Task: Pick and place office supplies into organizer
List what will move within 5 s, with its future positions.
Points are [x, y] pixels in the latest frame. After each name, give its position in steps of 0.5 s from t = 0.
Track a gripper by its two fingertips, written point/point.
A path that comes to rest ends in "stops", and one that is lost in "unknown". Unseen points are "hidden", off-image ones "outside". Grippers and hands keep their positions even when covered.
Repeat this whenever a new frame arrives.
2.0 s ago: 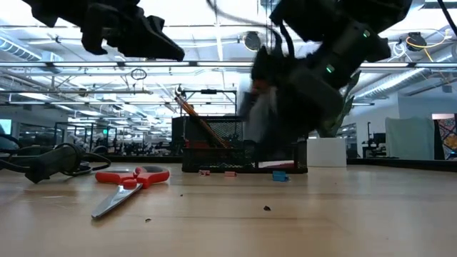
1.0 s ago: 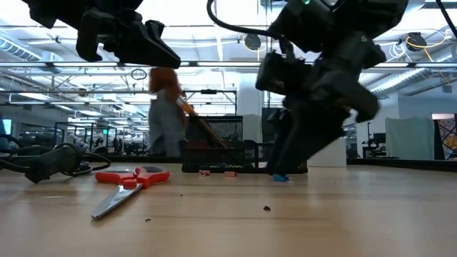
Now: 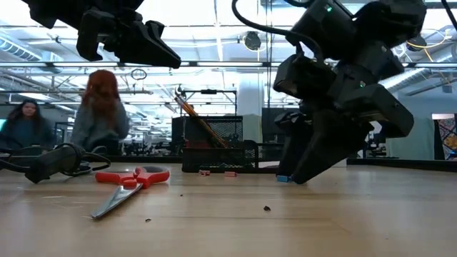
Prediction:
blue binder clip: [283, 178] [283, 178] [281, 178] [268, 161] [242, 135] [227, 136] [220, 145] hidden hidden hidden hidden
robot's left gripper: [183, 63]/[181, 64] [183, 62]/[181, 63] [183, 62]/[181, 63] [183, 62]/[181, 63] [190, 51]/[188, 52] [192, 35]/[191, 36] stops
robot's right gripper: [306, 198]/[291, 193] [301, 195]/[286, 192] [293, 193]/[285, 191] [285, 177]/[280, 176] [234, 125]/[232, 125] [225, 140]/[225, 139] [220, 145]/[222, 144] [219, 120]/[221, 118] [276, 116]/[272, 117] [299, 151]/[294, 152] [307, 164]/[302, 164]

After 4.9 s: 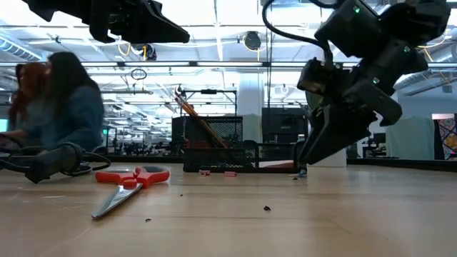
blue binder clip: [301, 173] [301, 173] hidden hidden hidden hidden [276, 174] stops
robot's left gripper: [191, 36]/[189, 37] [191, 36]/[189, 37] [190, 40]/[188, 41] [190, 40]/[188, 41] [190, 40]/[188, 40] [188, 45]/[187, 45] stops
robot's right gripper: [306, 162]/[300, 162] [299, 178]/[294, 177] [308, 193]/[304, 190] [303, 189]/[301, 189] [260, 149]/[259, 150] [253, 143]/[253, 143] [277, 167]/[270, 168] [287, 192]/[281, 189] [307, 203]/[300, 199] [321, 208]/[313, 204] [308, 203]/[305, 202]

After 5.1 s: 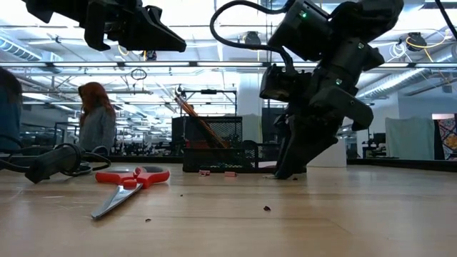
blue binder clip: [277, 175] [261, 148] [234, 132] [212, 122] [214, 142] hidden hidden hidden hidden hidden hidden
robot's left gripper: [188, 45]/[186, 46] [189, 43]/[187, 44] [190, 39]/[188, 40] [192, 32]/[191, 33] [191, 34]/[190, 34] stops
robot's right gripper: [304, 201]/[302, 200] [263, 151]/[262, 151] [230, 114]/[230, 115] [214, 136]/[215, 135] [216, 144]/[217, 144] [214, 142]/[218, 141] [228, 119]/[221, 122] [233, 132]/[223, 137] [233, 168]/[222, 168] [238, 184]/[227, 180] [246, 192]/[235, 187]

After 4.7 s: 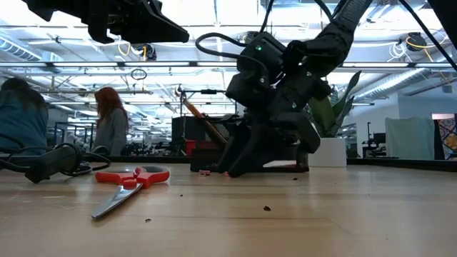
pink binder clip: [230, 173] [235, 175] [240, 176] hidden hidden [273, 175] [273, 175] [273, 175] [273, 175] [271, 175] [246, 143]
robot's left gripper: [190, 36]/[189, 36] [190, 36]/[189, 36] [190, 36]/[189, 36] [190, 36]/[189, 36] [189, 40]/[187, 41] [188, 43]/[186, 44] [186, 47]/[185, 48] [187, 47]/[185, 48] [187, 48]/[185, 49] [186, 49]/[185, 50] [189, 43]/[187, 44]
robot's right gripper: [242, 191]/[231, 186] [260, 201]/[248, 197] [286, 213]/[276, 212] [276, 182]/[264, 178] [276, 174]/[266, 166] [299, 175]/[285, 171] [292, 160]/[275, 159] [285, 165]/[266, 162] [285, 184]/[268, 183] [309, 208]/[302, 208] [262, 162]/[258, 163]

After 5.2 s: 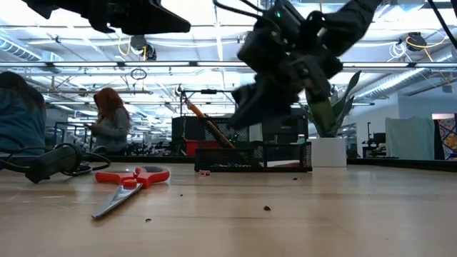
pink binder clip: [233, 128] [221, 127] [224, 145] hidden hidden hidden hidden hidden hidden hidden hidden
pink binder clip: [204, 173] [204, 173] [204, 173] [204, 173] [204, 173] [204, 173] [204, 173] [204, 173] [204, 173] [213, 175] [221, 176]
robot's left gripper: [192, 26]/[190, 26] outside outside outside outside [182, 30]/[181, 28] [213, 118]/[215, 116] [188, 151]/[207, 147] [197, 151]/[220, 142] [203, 169]/[228, 165] [204, 176]/[228, 177]
robot's right gripper: [232, 125]/[228, 126] [215, 126]/[215, 125] [223, 143]/[223, 142] [226, 146]/[226, 145] [217, 128]/[218, 125] [249, 79]/[248, 79] [286, 109]/[286, 110] [296, 112]/[295, 113] [299, 93]/[298, 94] [303, 97]/[302, 98] [306, 104]/[305, 105]

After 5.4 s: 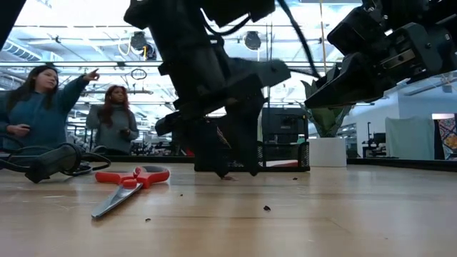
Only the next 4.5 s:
pink binder clip: [228, 178] [241, 178] [243, 178] [243, 178] [243, 178] [243, 178] [245, 179] [245, 174] [241, 170] [236, 172]
robot's left gripper: [229, 177]/[256, 173] [253, 141]/[261, 131] [253, 132]/[244, 137] [249, 161]/[239, 167] [246, 181]/[233, 188] [246, 186]/[233, 192] [250, 185]/[243, 189] [252, 181]/[250, 183] [245, 149]/[245, 150] [235, 148]/[230, 150]
robot's right gripper: [307, 105]/[305, 106] [308, 102]/[307, 103] [311, 99]/[309, 100] [311, 100]/[310, 100] [311, 96]/[309, 97] [339, 55]/[337, 56] [353, 41]/[350, 42] [354, 40]/[352, 42] [355, 41]/[352, 42] [355, 44]/[352, 45]

